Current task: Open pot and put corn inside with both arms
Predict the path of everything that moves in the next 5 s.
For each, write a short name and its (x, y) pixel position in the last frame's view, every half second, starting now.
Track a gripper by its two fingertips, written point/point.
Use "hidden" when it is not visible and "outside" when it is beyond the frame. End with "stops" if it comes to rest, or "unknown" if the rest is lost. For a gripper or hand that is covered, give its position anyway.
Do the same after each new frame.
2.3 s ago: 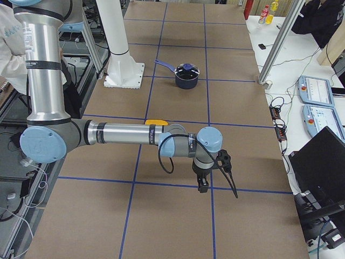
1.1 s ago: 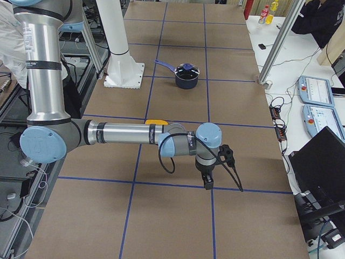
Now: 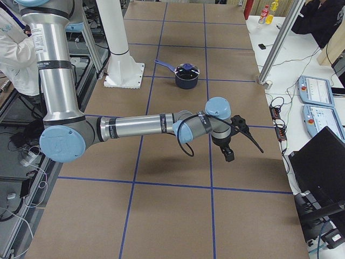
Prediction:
glass lid with blue knob: (187, 70) (187, 70) (187, 70) (187, 70) (187, 70) (187, 70) (187, 70) (187, 70) (187, 68) (187, 56) (186, 45)
robot's left gripper: outside (208, 18)/(206, 21) (198, 40)/(197, 45) (188, 54)/(188, 61) (186, 62)/(186, 70) (185, 64)/(185, 71) (185, 66)/(185, 72) (185, 68)/(185, 74) (186, 68)/(185, 73) (185, 63)/(184, 68) (185, 45)/(183, 50)

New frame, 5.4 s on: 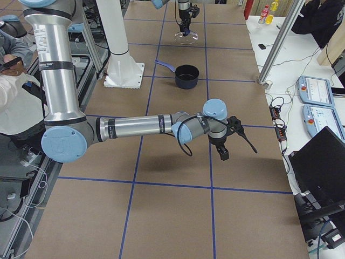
robot's left gripper: (186, 34)/(182, 39) (184, 27)/(180, 30) (181, 31)/(177, 34) (181, 32)/(177, 34) (183, 30)/(178, 33) (188, 21)/(183, 24) outside/(192, 4) outside stops
robot's right gripper: (215, 143)/(223, 158) (214, 143)/(223, 158) (214, 143)/(222, 159) (214, 143)/(222, 158) (214, 143)/(222, 158) (210, 127)/(216, 142) (193, 112)/(196, 126) (175, 109)/(176, 122) (162, 114)/(161, 126) (157, 118)/(156, 128) (156, 121)/(156, 126)

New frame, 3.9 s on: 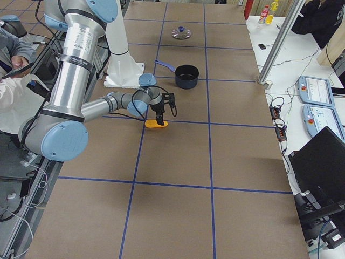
yellow corn cob: (156, 124) (157, 121) (158, 119) (162, 110) (173, 89) (184, 67) (187, 69) (189, 73) (188, 76) stops
robot's right gripper: (164, 113)/(163, 125) (157, 117)/(156, 128) (156, 122)/(156, 127) (162, 111)/(162, 116) (180, 81)/(180, 86) (184, 65)/(184, 70) (189, 65)/(189, 69) (189, 73)/(188, 77) (187, 76)/(186, 80) (188, 70)/(187, 78) (200, 71)/(200, 80)

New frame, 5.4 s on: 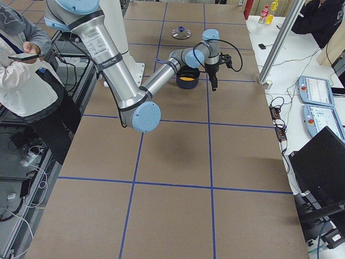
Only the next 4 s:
robot's right gripper: (210, 81)/(213, 91) (215, 110)/(221, 122) (197, 153)/(204, 169) (182, 175)/(187, 194) (180, 182)/(184, 201) stops

